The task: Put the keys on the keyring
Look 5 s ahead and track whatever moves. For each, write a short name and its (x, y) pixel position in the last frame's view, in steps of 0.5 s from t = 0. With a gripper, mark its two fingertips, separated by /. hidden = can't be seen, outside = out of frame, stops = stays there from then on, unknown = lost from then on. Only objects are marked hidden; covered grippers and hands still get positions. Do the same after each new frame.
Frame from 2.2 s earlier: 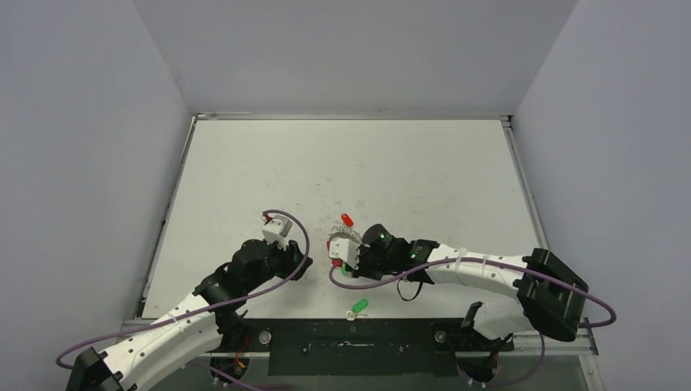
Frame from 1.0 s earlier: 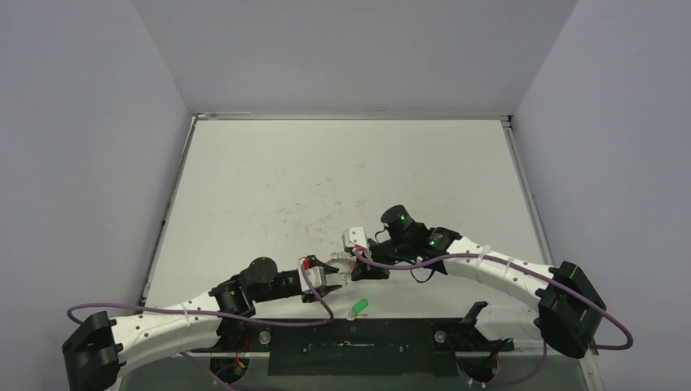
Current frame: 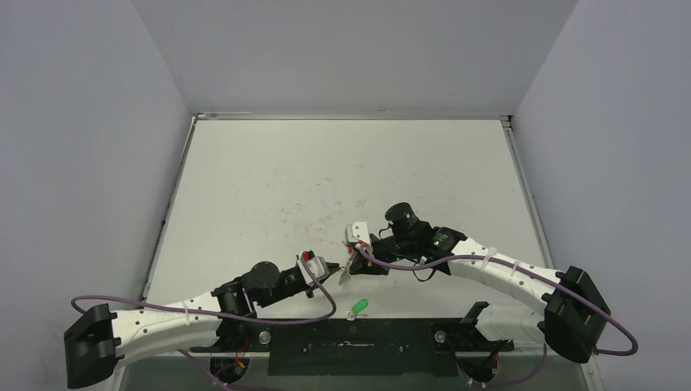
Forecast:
large metal keyring with red grip: (350, 266) (350, 263) (351, 261) (351, 260) (353, 259) (355, 260) (355, 272) (353, 285) (351, 296) stops
key with red tag: hidden (333, 270) hidden hidden hidden hidden (343, 273) (341, 283) stops
key with green tag: hidden hidden hidden hidden (344, 275) (345, 273) (345, 280) (352, 291) (352, 294) stops
robot's left gripper: (339, 263)/(340, 266) (335, 260)/(339, 270) (337, 264)/(342, 276) (343, 264)/(347, 273) (345, 267)/(346, 269) (342, 264)/(343, 266) (340, 263)/(342, 268) (336, 264)/(340, 277) (343, 272)/(345, 284) (349, 273)/(350, 279) (348, 270)/(350, 280)

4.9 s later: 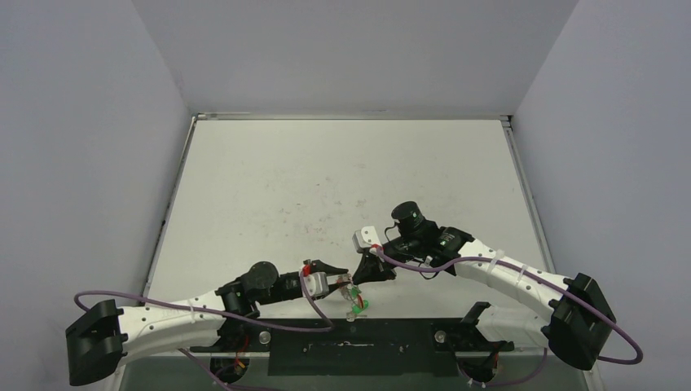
large metal keyring with red grip: (352, 294) (353, 293) (352, 289) (348, 287) (342, 288) (337, 286) (335, 281) (331, 279) (334, 275) (337, 282) (336, 295)
key with red tag: (342, 285) (343, 288) (343, 284) (341, 283) (336, 285) (334, 285) (334, 283) (327, 284) (322, 291) stops
key with green tag: (354, 297) (355, 295) (352, 284) hidden hidden hidden (343, 274) (338, 273) (340, 271) (347, 275) (349, 283)
robot's left gripper: (348, 270)/(351, 280) (349, 271)/(350, 279) (349, 273)/(349, 276) (344, 264)/(345, 267) (340, 269)/(341, 271) (338, 268)/(339, 273) (323, 262)/(328, 274) (333, 268)/(336, 276) (328, 263)/(333, 275) (326, 261)/(333, 275) (335, 262)/(341, 273)
robot's right gripper: (353, 282)/(352, 279) (352, 280)/(351, 277) (352, 278)/(351, 272) (353, 268)/(351, 252) (344, 275)/(343, 268) (340, 271)/(340, 268) (342, 264)/(342, 262) (336, 257)/(336, 255) (341, 257)/(342, 255) (354, 264)/(355, 262) (349, 273)/(349, 271)

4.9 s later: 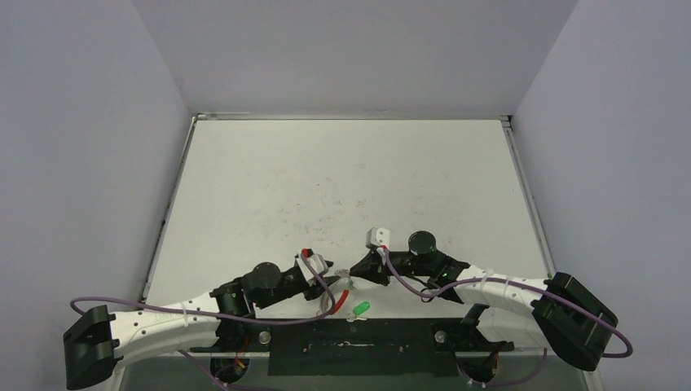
large metal keyring with red grip: (336, 295) (334, 296) (335, 297) (336, 297) (337, 296) (338, 296) (342, 289) (338, 281) (316, 273) (309, 277) (304, 279)
key with red tag: (322, 287) (321, 283) (323, 283) (323, 283) (322, 283) (327, 288) (328, 287) (324, 285) (307, 278) (301, 281) (298, 284)
key with green tag: (350, 283) (346, 287) (343, 290) (343, 291) (344, 292) (345, 291) (344, 285) (338, 277) (319, 272) (308, 274) (306, 276)
robot's left gripper: (334, 263)/(340, 275) (333, 268)/(337, 279) (337, 272)/(340, 281) (339, 271)/(341, 279) (340, 274)/(341, 277) (341, 273)/(342, 276) (339, 270)/(340, 273) (331, 266)/(332, 268) (308, 257)/(309, 259) (299, 260)/(300, 262) (293, 262)/(294, 264)
robot's right gripper: (350, 272)/(350, 270) (345, 277)/(345, 274) (344, 278)/(344, 275) (344, 277)/(344, 275) (343, 278)/(343, 275) (343, 277)/(343, 275) (348, 283)/(350, 246) (363, 251)/(386, 228) (368, 274)/(389, 266) (360, 317)/(370, 312) (348, 305)/(354, 302)

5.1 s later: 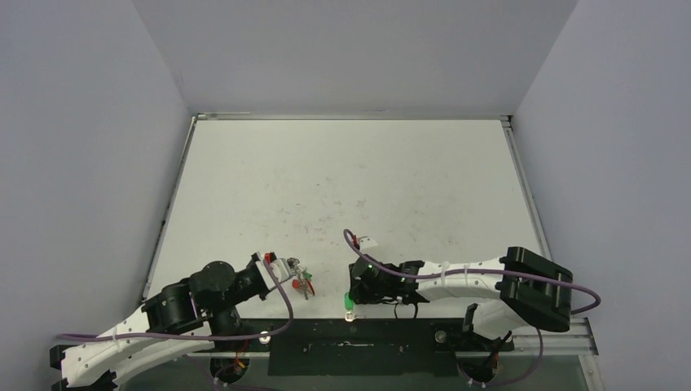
large metal keyring with red grip: (303, 280) (303, 280) (303, 280) (303, 280) (303, 280) (302, 281) (302, 282) (304, 282) (304, 282) (313, 287) (328, 298)
key with red tag: (297, 285) (297, 286) (297, 286) (296, 286) (295, 285) (295, 285) (296, 286) (297, 287) (295, 287) (300, 292) (310, 299)
key with green tag: (307, 277) (304, 277) (303, 275) (303, 275) (304, 276) (306, 279) (306, 280) (307, 279) (306, 279) (317, 281) (335, 284)
silver key with green tag: (349, 307) (353, 289) (354, 289) (352, 278) (354, 266) (355, 265) (355, 265) (358, 262) (367, 249) (370, 247) (368, 266)
robot's left gripper: (293, 262)/(294, 265) (293, 263)/(294, 265) (293, 263)/(294, 265) (292, 263)/(294, 265) (294, 264)/(295, 266) (294, 264)/(295, 266) (295, 265)/(296, 267) (295, 265)/(296, 267) (295, 265)/(296, 268) (307, 268)/(308, 270) (333, 269)/(334, 271)
robot's right gripper: (351, 295)/(355, 294) (356, 275)/(363, 273) (357, 277)/(367, 272) (357, 267)/(362, 265) (356, 256)/(369, 249) (355, 255)/(366, 253) (353, 263)/(360, 262) (359, 262)/(361, 262) (368, 256)/(369, 255) (380, 235)/(382, 234) (369, 264)/(370, 262)

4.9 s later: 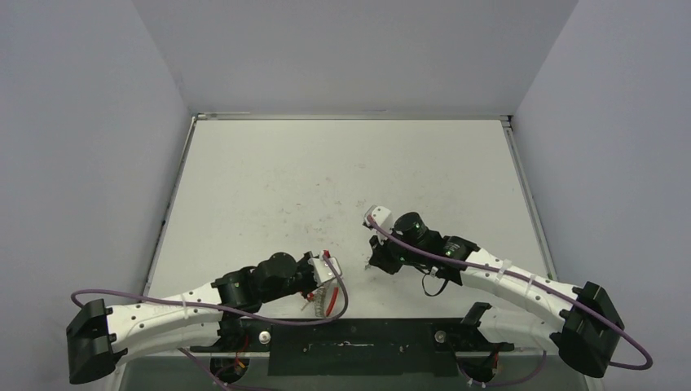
large metal keyring with red grip: (326, 298) (339, 297) stops
key with green tag: (334, 284) (349, 284) stops
silver key with green tag: (369, 265) (356, 279) (352, 280) stops
robot's left gripper: (331, 269)/(332, 271) (342, 271)/(343, 274) stops
robot's right gripper: (370, 262)/(371, 260) (357, 276)/(358, 274) (352, 279)/(352, 277) (356, 277)/(357, 275) (352, 281)/(352, 279) (348, 279)/(349, 277) (350, 276)/(351, 273) stops

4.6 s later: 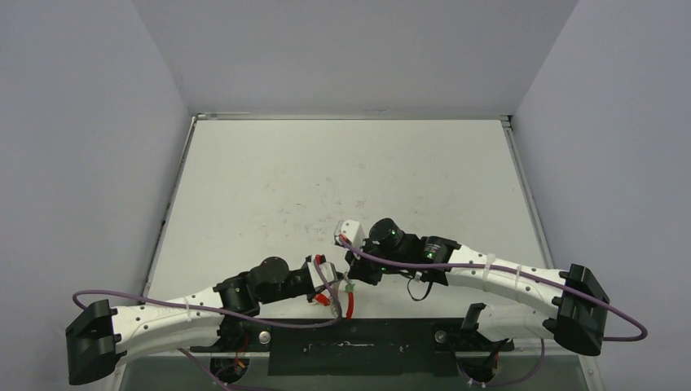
large metal keyring with red grip: (342, 298) (341, 298) (341, 299) (341, 298) (345, 292) stops
key with red tag: (321, 299) (321, 299) (321, 299) (323, 298) (327, 295) (328, 296) (327, 296) (329, 294) (333, 289) stops
silver key with green tag: (350, 278) (349, 281) (349, 285) (349, 288) (348, 287) (350, 291) (348, 293) (349, 290) (350, 287) (350, 291) (351, 293)
robot's right gripper: (349, 275)/(350, 272) (349, 273)/(350, 271) (352, 276)/(355, 267) (352, 270)/(362, 246) (355, 280)/(357, 256) (348, 284)/(348, 271) (346, 286)/(345, 281) (345, 276)/(345, 273) (349, 277)/(349, 275) (349, 283)/(350, 280) (348, 284)/(349, 281)

